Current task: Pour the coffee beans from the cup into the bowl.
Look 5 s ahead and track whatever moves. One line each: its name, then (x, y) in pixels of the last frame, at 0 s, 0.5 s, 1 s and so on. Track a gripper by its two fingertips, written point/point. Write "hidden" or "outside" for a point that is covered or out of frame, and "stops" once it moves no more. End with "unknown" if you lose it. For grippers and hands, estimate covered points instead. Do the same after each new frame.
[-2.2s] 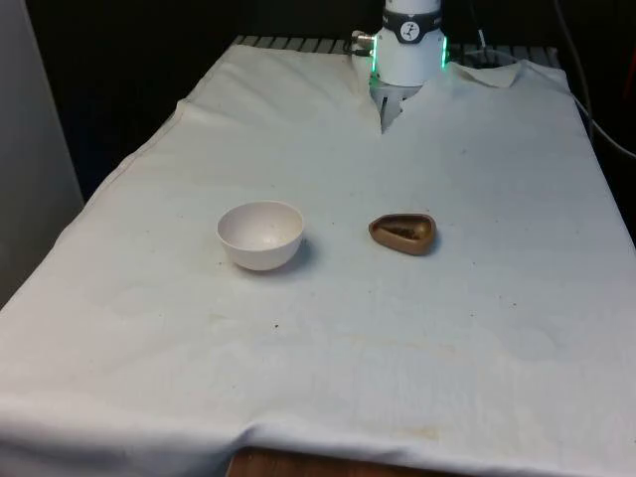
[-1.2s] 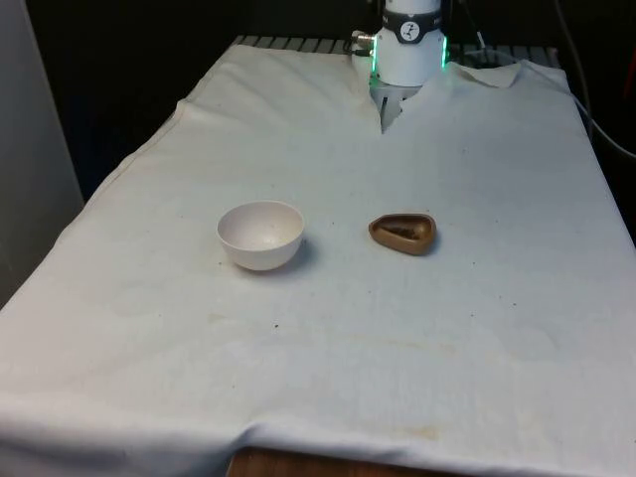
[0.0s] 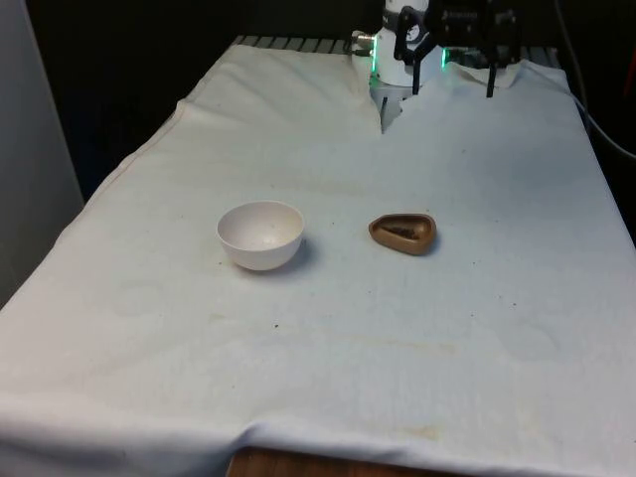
black two-finger gripper: (415, 93)/(489, 96) (421, 127)/(495, 130) (424, 161)/(497, 163) (422, 183)/(494, 185) (420, 205)/(491, 208) (422, 220)/(492, 223) (419, 228)/(489, 232) (415, 227)/(483, 232) (411, 230)/(479, 234) (424, 236)/(461, 240) (436, 237)/(448, 240)

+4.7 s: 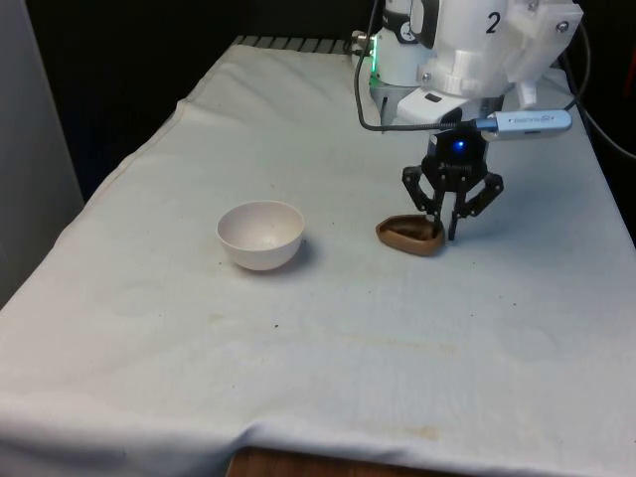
brown wooden cup: (411, 235) (412, 230) (412, 229) (403, 216) (394, 204) (385, 187) (369, 172) (351, 159) (335, 150) (320, 141) (305, 136)
black two-finger gripper: (434, 237)/(450, 240) (437, 237)/(447, 240) (437, 236)/(447, 238) (429, 225)/(440, 227) (421, 213)/(432, 215) (414, 196)/(426, 198) (398, 178)/(410, 181) (381, 163)/(394, 166) (365, 149)/(378, 152) (350, 135)/(363, 138) (335, 128)/(346, 129)

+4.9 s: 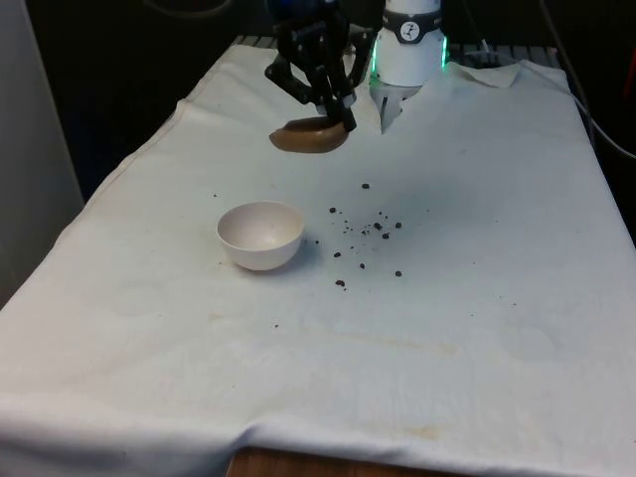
brown wooden cup: (309, 136) (287, 136) (276, 137) (268, 138) (264, 135) (268, 128) (271, 121) (275, 117) (278, 117) (281, 117) (275, 112)
black two-finger gripper: (340, 128)/(351, 129) (314, 127)/(325, 127) (301, 125)/(312, 124) (291, 124)/(302, 121) (287, 117)/(296, 112) (288, 108)/(297, 102) (289, 99)/(297, 92) (289, 93)/(297, 86) (289, 91)/(297, 84) (289, 89)/(297, 82) (281, 82)/(289, 76)

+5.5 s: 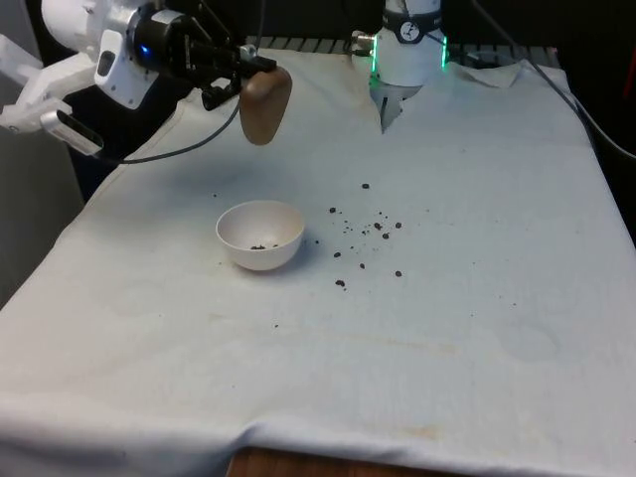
brown wooden cup: (264, 103) (257, 96) (250, 88) (249, 86) (250, 68) (261, 48) (283, 33) (307, 30) (324, 37) (343, 51) (361, 69)
black two-finger gripper: (266, 73)/(275, 66) (256, 64)/(265, 57) (247, 55)/(256, 48) (244, 52)/(253, 45) (244, 34)/(253, 26) (258, 13)/(267, 8) (285, 2)/(294, 0) (316, 0)/(323, 0) (336, 5)/(342, 0) (358, 16)/(363, 8) (376, 34)/(380, 24)

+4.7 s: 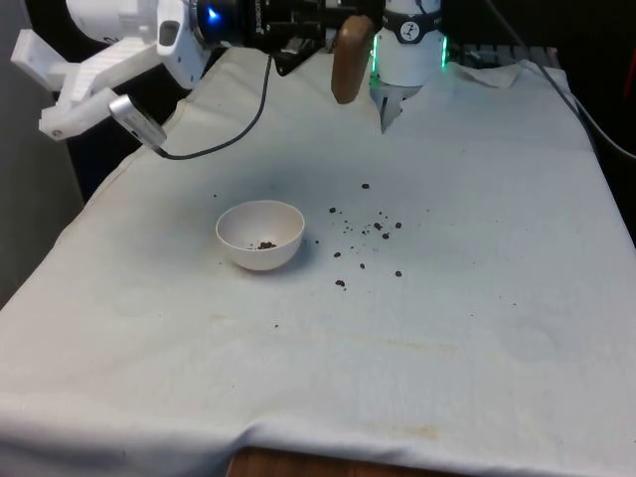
brown wooden cup: (352, 58) (368, 77) (367, 88) (363, 98) (366, 109) (371, 120) (372, 131) (373, 139) (373, 146) (375, 155) (377, 163)
black two-finger gripper: (368, 23)/(373, 13) (382, 42)/(386, 32) (381, 55)/(384, 45) (378, 67)/(382, 57) (381, 80)/(386, 70) (386, 95)/(392, 84) (389, 106)/(396, 97) (391, 116)/(399, 107) (393, 125)/(401, 117) (395, 136)/(403, 128) (396, 146)/(405, 140)

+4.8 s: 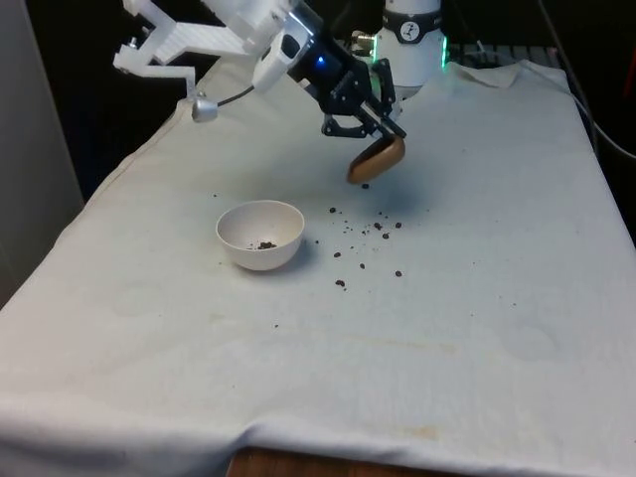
brown wooden cup: (377, 160) (378, 168) (376, 174) (374, 180) (368, 185) (357, 189) (347, 190) (336, 192) (330, 193) (328, 193) (331, 205)
black two-finger gripper: (396, 142)/(404, 135) (397, 153)/(406, 147) (396, 160)/(405, 155) (394, 168)/(403, 163) (389, 174)/(397, 171) (378, 179)/(387, 178) (367, 183)/(377, 182) (358, 185)/(368, 185) (350, 187)/(360, 187) (347, 188)/(358, 189) (333, 189)/(371, 185)

